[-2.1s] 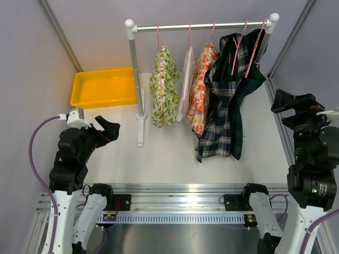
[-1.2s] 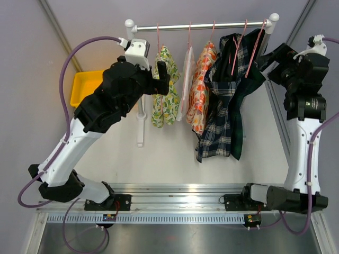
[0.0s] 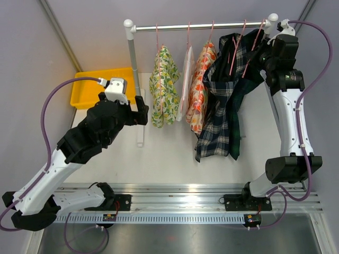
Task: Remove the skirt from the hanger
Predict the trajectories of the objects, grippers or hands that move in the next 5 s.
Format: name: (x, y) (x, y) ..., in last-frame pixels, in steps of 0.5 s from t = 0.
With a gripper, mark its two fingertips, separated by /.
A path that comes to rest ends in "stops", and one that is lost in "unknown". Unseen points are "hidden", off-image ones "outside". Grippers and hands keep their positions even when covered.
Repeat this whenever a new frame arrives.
dark green plaid skirt: (243, 93) (247, 90) (249, 99) (250, 111) (236, 145) (208, 172) (197, 177) (188, 173) (169, 155) (136, 123) (111, 102)
navy and white plaid skirt: (220, 102) (220, 102) (218, 107) (218, 101) (219, 98) (215, 98) (216, 95) (215, 100) (216, 99) stops
lemon print skirt: (164, 88) (163, 88) (165, 88) (164, 89) (163, 89) (163, 89) (163, 86) (161, 88) (164, 87) (162, 79) (156, 80)
pink wire hanger: (253, 50) (258, 47) (267, 59) (271, 64) (270, 69) (265, 70) (253, 56) (248, 59) (250, 63) stops
pink wire hanger: (159, 66) (159, 66) (160, 67) (159, 67) (158, 67) (158, 67) (158, 66) (155, 65) (155, 66) (153, 59) (151, 57)
robot's left gripper: (125, 104)/(148, 107) (137, 99)/(160, 103) (213, 107)/(234, 126) (234, 142)/(252, 162) (242, 148)/(242, 148) (203, 199)/(203, 200) (174, 195)/(174, 195) (164, 175)/(164, 175) (144, 127)/(144, 127) (113, 91)/(113, 91) (76, 74)/(76, 74)
robot's right gripper: (248, 55)/(248, 55) (255, 47)/(255, 47) (264, 67)/(264, 67) (271, 71)/(271, 71) (271, 74)/(271, 74) (268, 60)/(268, 60) (252, 47)/(252, 47) (246, 56)/(246, 56) (249, 60)/(249, 60) (235, 78)/(253, 85) (238, 78)/(257, 85)

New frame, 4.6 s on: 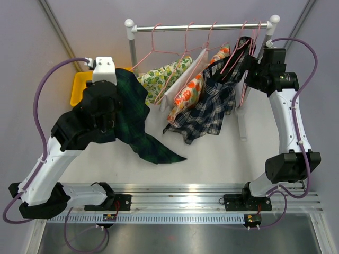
dark green plaid skirt: (130, 117) (107, 100) (85, 82) (95, 77) (107, 80) (119, 97) (121, 108) stops
lemon print skirt: (162, 79) (156, 81) (149, 82) (151, 80) (158, 79) (163, 82) (163, 89) stops
pink wire hanger: (152, 58) (151, 57) (149, 56) (151, 54) (156, 53) (161, 55) (162, 59) stops
robot's left gripper: (107, 87)/(107, 87) (73, 69)/(73, 69) (70, 25)/(71, 25) (85, 19)/(87, 18) (108, 28)/(110, 28) (105, 32)/(126, 31) (93, 25)/(117, 24) (90, 30)/(113, 29) (55, 45)/(80, 37) (44, 66)/(69, 56) outside/(6, 77)
robot's right gripper: (235, 79)/(253, 86) (240, 78)/(258, 85) (245, 79)/(264, 88) (238, 82)/(255, 90) (236, 83)/(254, 91) (231, 84)/(247, 92) (229, 84)/(244, 92) (228, 86)/(243, 93) (223, 89)/(239, 97) (216, 93)/(231, 99) (211, 94)/(227, 99)

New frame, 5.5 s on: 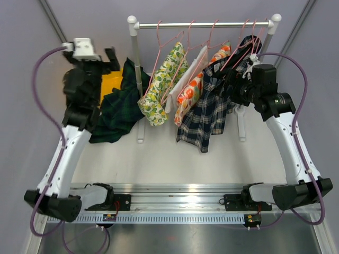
dark green plaid skirt: (121, 108) (121, 108) (121, 108) (109, 83) (104, 84) (105, 89) stops
navy and white plaid skirt: (216, 97) (218, 97) (218, 97) (218, 97) (218, 97) (218, 97) (218, 97) (220, 97) (218, 107) (218, 124) (220, 136)
pink wire hanger: (237, 52) (238, 52) (238, 52) (238, 52) (238, 52) (238, 52) (237, 51) (235, 50) (236, 46) (239, 51) (244, 57)
pink wire hanger: (184, 61) (184, 61) (184, 61) (184, 61) (184, 61) (184, 61) (184, 61) (184, 61) (186, 61) (191, 62) (192, 61)
robot's left gripper: (86, 49)/(112, 48) (123, 103)/(140, 105) (132, 115)/(132, 115) (98, 58)/(98, 58) (83, 58)/(100, 52) (88, 68)/(107, 62) (96, 107)/(117, 102) (99, 124)/(119, 121) (144, 105)/(162, 113) (217, 118)/(232, 132) (231, 133)/(246, 147)
robot's right gripper: (214, 92)/(231, 97) (218, 97)/(235, 102) (217, 99)/(234, 104) (216, 99)/(233, 104) (215, 100)/(232, 105) (217, 83)/(234, 87) (219, 55)/(237, 61) (226, 61)/(226, 61) (228, 48)/(228, 48) (229, 58)/(229, 58) (234, 62)/(234, 62)

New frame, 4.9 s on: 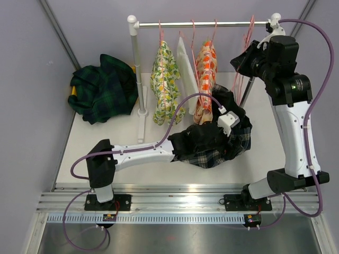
navy and white plaid skirt: (220, 135) (222, 137) (222, 138) (210, 153) (200, 167) (192, 159) (134, 145) (110, 128) (113, 97) (110, 96) (109, 94)
orange floral skirt: (206, 83) (206, 87) (207, 86) (207, 85) (206, 87) (206, 83) (206, 88) (207, 88) (206, 89) stops
white skirt: (188, 76) (190, 81) (190, 81) stops
pink wire hanger: (244, 62) (251, 61) (249, 59) (249, 59) (251, 63) (252, 63) (251, 63) (249, 60) (250, 58) (252, 62) (248, 63)
pink wire hanger: (243, 56) (247, 60) (249, 65) (241, 64) (228, 61) (226, 63) (224, 63) (228, 61) (223, 62) stops
pink wire hanger: (192, 61) (191, 63) (190, 63) (192, 63) (192, 63) (193, 63) (191, 63) (190, 63) (187, 63) stops
robot's left gripper: (228, 134)/(243, 148) (232, 140)/(249, 153) (234, 123)/(234, 123) (206, 175)/(206, 175) (186, 188)/(186, 189) (166, 143)/(166, 143) (91, 94)/(91, 94) (67, 29)/(67, 29) (73, 20)/(76, 19) (84, 66)/(101, 59) (77, 90)/(98, 81)
robot's right gripper: (233, 61)/(233, 61) (238, 64)/(238, 64) (240, 66)/(240, 66) (233, 63)/(233, 63) (221, 59)/(221, 59) (218, 65)/(222, 67) (219, 72)/(239, 78) (223, 79)/(242, 84) (216, 87)/(233, 92) (216, 77)/(232, 81) (211, 52)/(224, 56)

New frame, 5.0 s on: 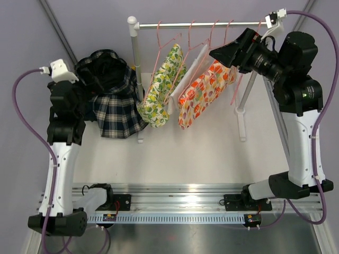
orange floral skirt: (205, 91) (203, 91) (206, 90) (205, 92) (205, 87) (213, 82) (213, 87) (220, 92) (215, 99) (214, 121) (202, 168)
lemon print skirt: (161, 87) (160, 86) (160, 87) (161, 88) (164, 87) (164, 88) (168, 85) stops
pink wire hanger: (222, 62) (222, 62) (223, 62) (224, 62) (226, 62) (229, 62) (231, 62) (233, 62) (230, 61) (228, 59) (228, 57)
pink wire hanger: (206, 60) (206, 60) (209, 62) (209, 62) (203, 60) (217, 56) (226, 59) (232, 68) (230, 74) (224, 72) (220, 60)
robot's left gripper: (76, 87)/(97, 78) (81, 114)/(102, 107) (85, 122)/(106, 116) (86, 123)/(106, 117) (87, 125)/(108, 120) (112, 94)/(132, 99) (205, 118)/(214, 139) (209, 111)/(225, 130) (214, 115)/(214, 115) (212, 169)/(212, 169) (199, 207)/(199, 207)
robot's right gripper: (211, 52)/(224, 57) (183, 61)/(197, 66) (191, 68)/(207, 72) (195, 64)/(212, 68) (195, 68)/(195, 68) (207, 60)/(208, 60) (212, 66)/(212, 67) (217, 77)/(217, 77) (215, 83)/(215, 83) (213, 81)/(213, 81) (206, 64)/(207, 64)

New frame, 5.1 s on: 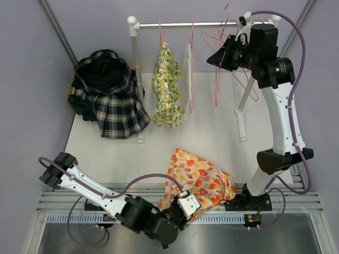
orange floral skirt: (197, 184) (181, 168) (153, 139) (113, 100) (104, 60) (101, 70) stops
white skirt: (189, 80) (189, 83) (187, 83) (190, 83) (189, 84) (188, 86) (187, 86) (187, 87) (185, 84) (188, 77) (197, 84)
lemon print skirt: (166, 86) (167, 86) (166, 86) (162, 85) (161, 85) (160, 87) (160, 85) (160, 87) (159, 85) (161, 89) (165, 84)
pink wire hanger: (228, 57) (232, 60) (231, 63) (228, 61) (228, 62) (226, 62) (227, 62) (228, 62) (225, 62) stops
pink wire hanger: (219, 56) (216, 57) (213, 62) (214, 61) (215, 62) (211, 63) (214, 63) stops
pink wire hanger: (191, 63) (191, 63) (190, 63) (191, 63) (187, 62) (185, 60) (185, 60) (185, 60) (184, 61) (188, 61) (202, 62)
robot's left gripper: (198, 206)/(198, 207) (190, 180)/(190, 180) (145, 104)/(145, 105) (105, 38)/(105, 38) (77, 27)/(89, 25) (89, 79)/(107, 74) (98, 92)/(119, 89) (97, 124)/(118, 122) (102, 135)/(122, 133) (104, 123)/(124, 124) (160, 99)/(171, 119)
robot's right gripper: (208, 61)/(209, 61) (204, 72)/(205, 72) (206, 77)/(222, 82) (221, 83)/(238, 87) (216, 92)/(233, 95) (216, 73)/(231, 74) (194, 53)/(208, 57) (174, 63)/(188, 65) (171, 67)/(177, 68) (179, 70)/(179, 70) (194, 66)/(195, 66)

